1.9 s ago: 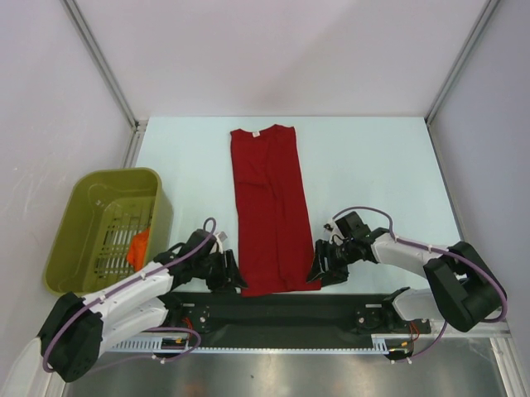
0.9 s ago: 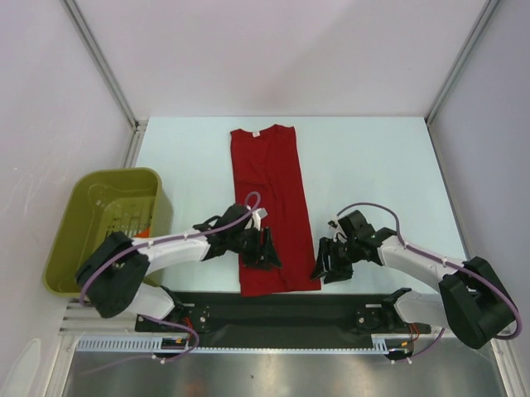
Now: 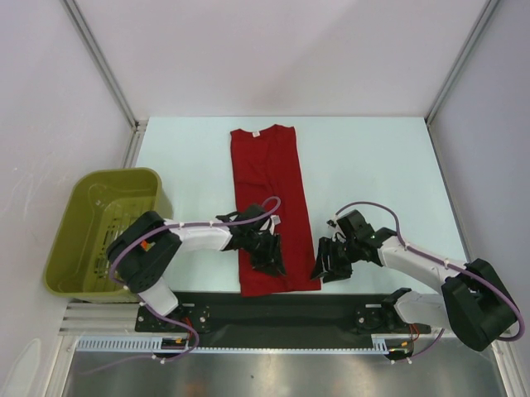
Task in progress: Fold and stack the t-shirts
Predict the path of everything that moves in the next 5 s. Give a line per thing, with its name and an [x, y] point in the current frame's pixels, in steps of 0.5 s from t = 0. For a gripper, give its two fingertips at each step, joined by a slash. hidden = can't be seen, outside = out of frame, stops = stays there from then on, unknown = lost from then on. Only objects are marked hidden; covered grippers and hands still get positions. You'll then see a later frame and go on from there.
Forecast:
red t-shirt: [272, 213] [272, 213] [272, 213] [272, 213] [272, 213] [272, 213] [272, 213] [272, 213] [272, 213] [272, 212] [271, 201]
robot's left gripper: [277, 275]/[285, 274] [283, 274]/[283, 274] [284, 272]/[284, 272] [280, 271]/[289, 270] [278, 274]/[288, 272] [286, 272]/[294, 270] [276, 264]/[286, 261] [235, 284]/[246, 281] [239, 285]/[250, 282] [245, 285]/[247, 284] [248, 253]/[248, 253]
robot's right gripper: [311, 278]/[322, 280] [311, 278]/[322, 281] [310, 278]/[321, 281] [310, 278]/[321, 281] [310, 278]/[320, 281] [310, 278]/[320, 280] [309, 277]/[320, 280] [312, 275]/[322, 278] [310, 277]/[320, 279] [312, 279]/[316, 280] [304, 241]/[304, 241]

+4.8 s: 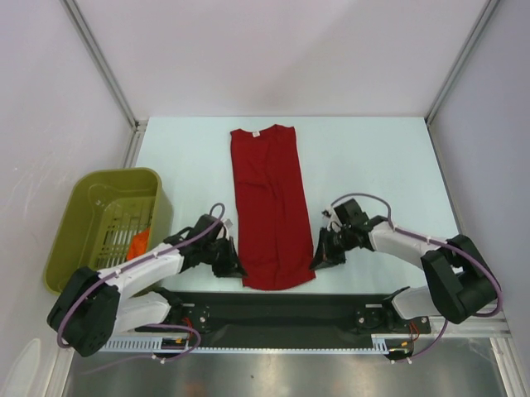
red t-shirt: [272, 209] [268, 183] stops
robot's left gripper: [246, 275]/[246, 275] [252, 201]/[252, 201] [244, 191]/[244, 191] [244, 190]/[244, 190] [240, 188]/[243, 185] [229, 176]/[238, 171] [232, 232]/[243, 225] [239, 235]/[246, 225] [238, 230]/[242, 222] stops
robot's right gripper: [310, 268]/[310, 268] [299, 200]/[299, 200] [299, 187]/[299, 187] [299, 181]/[299, 181] [299, 180]/[299, 180] [315, 158]/[322, 163] [308, 212]/[319, 219] [306, 210]/[321, 227] [306, 211]/[316, 225] [305, 214]/[311, 224] [304, 216]/[308, 223]

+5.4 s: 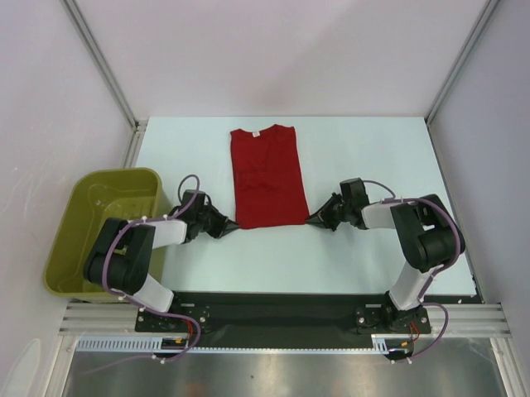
red t-shirt: [268, 179] [283, 202] stops
robot's left gripper: [238, 225]/[238, 225] [237, 251]/[242, 246] [235, 225]/[246, 220] [248, 197]/[260, 195] [249, 201]/[260, 199] [253, 197]/[258, 197] [256, 197]/[256, 197] [251, 196]/[251, 196] [238, 193]/[248, 191] [237, 221]/[244, 220] [237, 252]/[243, 246]
robot's right gripper: [307, 221]/[307, 221] [311, 255]/[313, 256] [313, 227]/[318, 229] [308, 205]/[315, 206] [312, 205]/[320, 207] [314, 203]/[320, 204] [315, 202]/[315, 202] [317, 201]/[317, 201] [320, 201]/[326, 202] [319, 194]/[342, 192] [322, 232]/[329, 239]

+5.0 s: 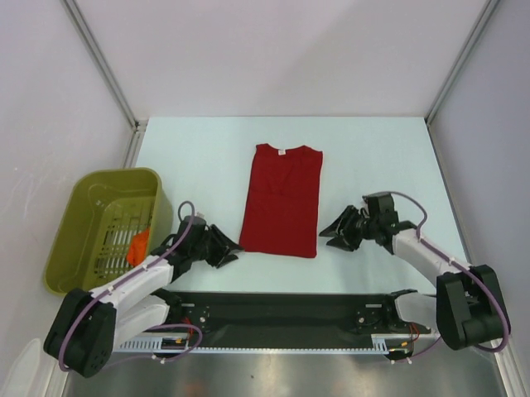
red t-shirt: [283, 203] [283, 203] [283, 203] [283, 203] [283, 203] [284, 207] [286, 202] [286, 188] [286, 182] stops
robot's left gripper: [237, 255]/[242, 248] [238, 253]/[245, 240] [236, 252]/[241, 241] [238, 248]/[243, 238] [242, 243]/[242, 243] [244, 251]/[244, 251] [247, 236]/[247, 236] [256, 175]/[256, 175] [259, 159]/[259, 159] [259, 152]/[259, 152] [260, 152]/[260, 152]
robot's right gripper: [320, 234]/[327, 242] [309, 243]/[315, 259] [315, 250]/[319, 263] [311, 246]/[314, 259] [312, 253]/[313, 254] [316, 258]/[316, 258] [319, 242]/[319, 242] [314, 183]/[314, 183] [317, 168]/[317, 168] [318, 159]/[318, 159] [320, 161]/[320, 161]

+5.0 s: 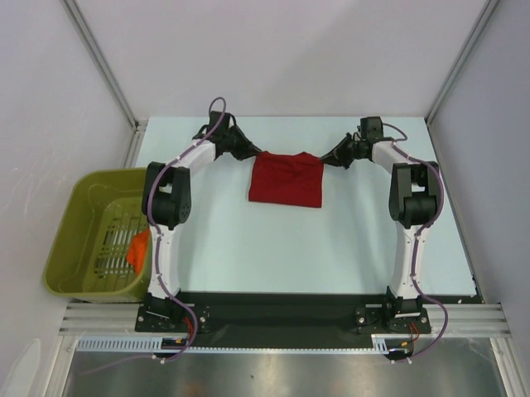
red t-shirt: [287, 179] [287, 176] [287, 176] [287, 176] [287, 176] [287, 175] [287, 175] [287, 175] [287, 175] [290, 175] [350, 192]
robot's left gripper: [260, 152]/[260, 152] [253, 141]/[259, 135] [252, 142]/[261, 137] [270, 157]/[274, 155] [265, 158]/[269, 155] [258, 145]/[262, 141] [251, 127]/[258, 123] [243, 199]/[253, 196] [233, 207]/[246, 203] [230, 213]/[240, 209] [240, 212]/[251, 211]
robot's right gripper: [320, 161]/[320, 161] [327, 148]/[330, 152] [327, 155]/[335, 162] [308, 155]/[311, 158] [311, 156]/[312, 159] [321, 142]/[323, 147] [332, 144]/[343, 153] [321, 156]/[335, 164] [314, 157]/[327, 163] [318, 164]/[318, 164] [389, 207]/[389, 207]

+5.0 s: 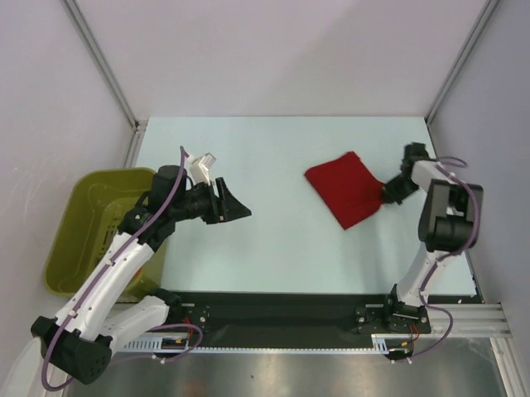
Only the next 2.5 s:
red t-shirt: [346, 189] [408, 237] [418, 247] [421, 250] stops
robot's left gripper: [240, 213]/[250, 212] [246, 214]/[257, 215] [248, 218]/[257, 219] [246, 223]/[255, 224] [246, 229]/[255, 231] [247, 251]/[259, 252]
robot's right gripper: [382, 202]/[382, 202] [441, 266]/[441, 266] [452, 279]/[452, 279] [453, 275]/[456, 288] [432, 195]/[448, 215] [314, 232]/[338, 242]

